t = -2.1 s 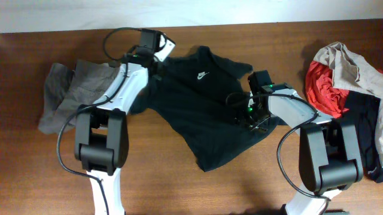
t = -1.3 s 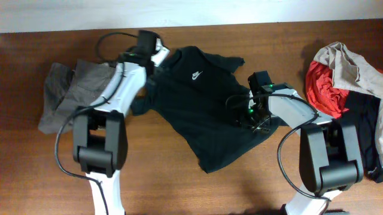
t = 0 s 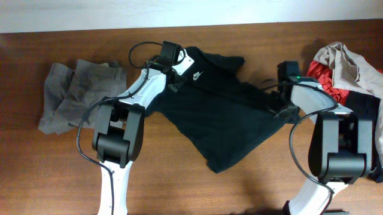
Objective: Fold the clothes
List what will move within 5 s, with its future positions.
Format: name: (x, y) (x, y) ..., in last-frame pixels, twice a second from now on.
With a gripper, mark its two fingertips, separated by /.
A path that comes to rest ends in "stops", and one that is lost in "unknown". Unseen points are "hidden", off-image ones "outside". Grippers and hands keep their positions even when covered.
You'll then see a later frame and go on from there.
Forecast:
dark green t-shirt: (217, 106) (217, 107) (218, 107) (218, 108) (212, 104) (193, 88) (193, 88) (193, 89) (196, 90) (202, 93) (202, 93)
robot's left gripper: (172, 75)/(175, 78) (170, 73)/(176, 78) (197, 58)/(198, 59) (201, 70)/(201, 70) (178, 57)/(178, 57) (145, 56)/(149, 57) (138, 64)/(153, 67) (142, 91)/(149, 92) (137, 105)/(140, 106) (140, 109)/(143, 110) (140, 110)/(144, 110)
robot's right gripper: (280, 111)/(280, 111) (287, 84)/(288, 84) (272, 94)/(274, 94) (268, 95)/(270, 96) (269, 99)/(270, 99) (255, 99)/(258, 100) (235, 117)/(239, 117) (228, 122)/(232, 122) (251, 130)/(252, 130) (268, 116)/(278, 116) (240, 134)/(253, 132)

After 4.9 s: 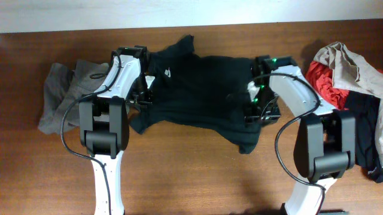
dark green t-shirt: (202, 93) (202, 93) (203, 94) (203, 95) (203, 95) (203, 95) (203, 96) (203, 96) (203, 96) (213, 102) (218, 105)
robot's left gripper: (140, 110)/(144, 110) (140, 110)/(144, 110) (141, 111)/(144, 111) (135, 101)/(141, 101) (103, 107)/(109, 108) (101, 107)/(126, 104) (121, 117)/(146, 119) (132, 114)/(155, 117) (134, 112)/(157, 117) (134, 112)/(157, 117) (150, 120)/(172, 126)
robot's right gripper: (245, 128)/(259, 127) (238, 151)/(252, 148) (267, 150)/(271, 149) (273, 147)/(277, 146) (274, 147)/(279, 146) (262, 145)/(267, 144) (240, 141)/(262, 140) (260, 122)/(280, 135) (255, 143)/(267, 153) (273, 156)/(275, 157) (284, 158)/(286, 159)

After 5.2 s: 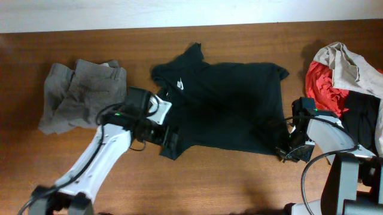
dark green t-shirt: (218, 105) (218, 105) (218, 105) (216, 107) (212, 110) (208, 113) (204, 116) (204, 116) (204, 116) (203, 117) (201, 117)
robot's left gripper: (159, 132)/(182, 139) (154, 144)/(177, 141) (158, 146)/(171, 143) (152, 147)/(152, 147) (138, 145)/(138, 145) (130, 156)/(130, 156) (119, 159)/(130, 156) (122, 127)/(122, 127) (155, 104)/(155, 104) (150, 117)/(150, 117) (144, 118)/(144, 118)
robot's right gripper: (284, 158)/(287, 159) (284, 157)/(287, 159) (284, 157)/(287, 158) (284, 157)/(287, 158) (284, 159)/(287, 161) (281, 163)/(284, 164) (278, 161)/(287, 165) (277, 149)/(291, 155) (278, 122)/(284, 125) (267, 132)/(269, 133) (287, 74)/(288, 75)

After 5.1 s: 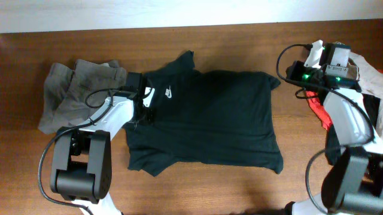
robot's left gripper: (143, 118)/(143, 118) (143, 117)/(143, 117) (143, 117)/(143, 117) (143, 117)/(143, 117) (137, 65)/(156, 67) (163, 59)/(179, 66) (179, 63)/(191, 71) (184, 64)/(188, 67) (182, 61)/(182, 61) (181, 60)/(181, 60) (169, 60)/(169, 60)
robot's right gripper: (287, 69)/(288, 70) (274, 76)/(275, 77) (276, 78)/(277, 78) (285, 50)/(286, 50) (272, 69)/(280, 71) (256, 78)/(264, 81) (255, 80)/(262, 84) stops

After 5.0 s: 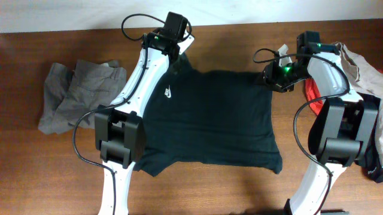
robot's left gripper: (169, 60)/(169, 60) (162, 79)/(162, 79) (158, 94)/(158, 94) (158, 101)/(158, 101) (153, 98)/(159, 108) (171, 82)/(176, 87) (172, 91)/(181, 99) (167, 89)/(176, 97) (169, 102)/(169, 102) (178, 106)/(178, 106) (183, 109)/(186, 112)

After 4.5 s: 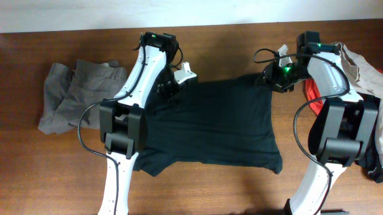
robot's left gripper: (178, 106)/(178, 106) (183, 109)/(186, 112) (172, 99)/(178, 103) (173, 99)/(179, 103) (171, 99)/(178, 103) (171, 98)/(177, 103) (170, 98)/(177, 102) (170, 98)/(176, 102) (136, 59)/(148, 60) (132, 59)/(145, 59) (132, 60)/(144, 59)
robot's right gripper: (255, 83)/(263, 87) (255, 83)/(263, 87) (276, 71)/(284, 77) (278, 65)/(290, 69) (271, 75)/(281, 77) (274, 77)/(278, 78) (277, 77)/(285, 80) (248, 60)/(260, 71) (238, 64)/(247, 76) (241, 67)/(247, 80) (240, 72)/(245, 80)

